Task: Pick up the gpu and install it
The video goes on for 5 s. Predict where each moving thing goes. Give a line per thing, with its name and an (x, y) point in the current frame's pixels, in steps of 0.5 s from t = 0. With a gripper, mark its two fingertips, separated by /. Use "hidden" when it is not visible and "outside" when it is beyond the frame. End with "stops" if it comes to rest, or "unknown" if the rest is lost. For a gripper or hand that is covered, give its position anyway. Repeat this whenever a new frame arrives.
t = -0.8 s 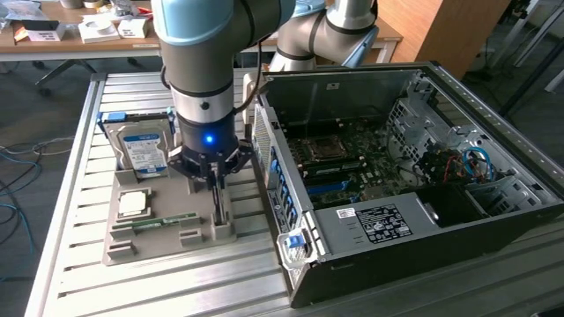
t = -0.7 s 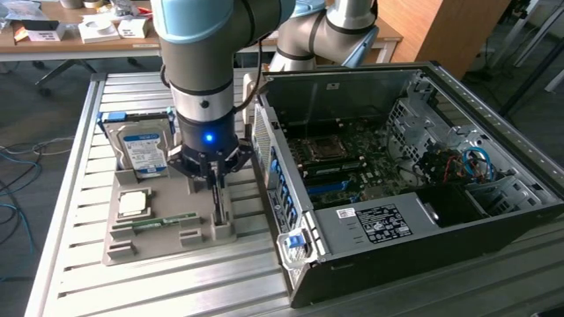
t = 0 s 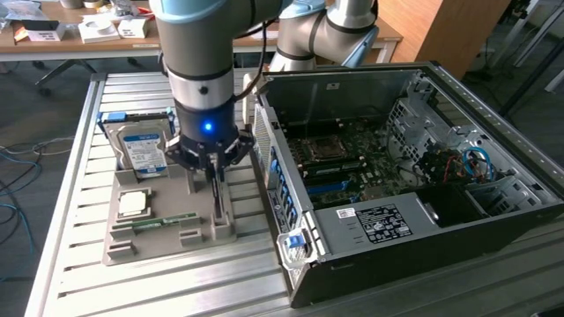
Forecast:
graphics card: (216, 184) (215, 177) (215, 169) (214, 159) (213, 152) (212, 145) (212, 136) (211, 128) (211, 119) (210, 111) (210, 104)
gripper: (220, 178)/(210, 180) (220, 172)/(209, 173) (219, 163)/(208, 165) (218, 154)/(207, 155) (218, 146)/(206, 147) (217, 139)/(206, 140) (217, 131)/(205, 132) (216, 125)/(204, 126) (216, 116)/(203, 117) (215, 106)/(202, 107) (214, 99)/(201, 100)

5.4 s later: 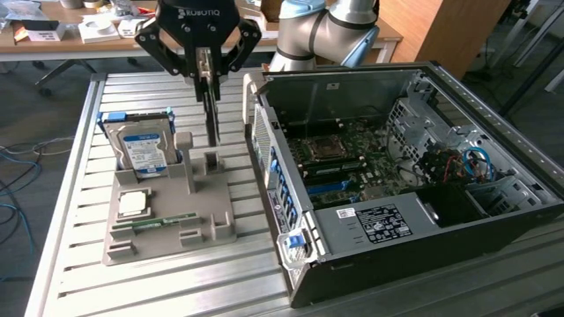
graphics card: (210, 100) (210, 99) (211, 99) (219, 98) (230, 97) (245, 95) (261, 94) (277, 92) (292, 91) (306, 90) (321, 89)
gripper: (214, 97)/(201, 98) (214, 96)/(201, 97) (215, 96)/(202, 97) (223, 96)/(210, 96) (234, 95)/(221, 95) (248, 93)/(236, 94) (263, 92)/(251, 93) (279, 91)/(267, 92) (294, 90)/(283, 90) (309, 89)/(298, 89) (323, 88)/(312, 88)

